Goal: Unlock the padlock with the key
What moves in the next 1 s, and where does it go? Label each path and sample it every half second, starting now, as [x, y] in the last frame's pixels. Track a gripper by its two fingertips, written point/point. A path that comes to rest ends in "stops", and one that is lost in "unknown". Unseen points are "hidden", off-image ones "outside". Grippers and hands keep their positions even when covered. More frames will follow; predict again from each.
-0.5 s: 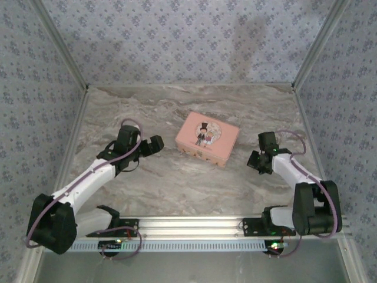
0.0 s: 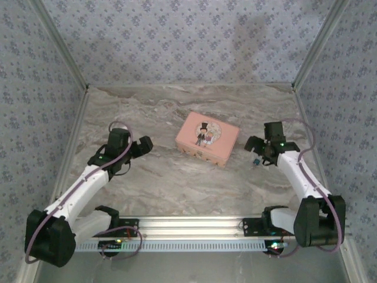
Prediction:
robot's left gripper: [130, 150]/[148, 142] [106, 135]/[128, 131] [106, 138]/[126, 135]
robot's right gripper: [251, 146]/[270, 156] [257, 137]/[279, 141] [254, 137]/[275, 138]

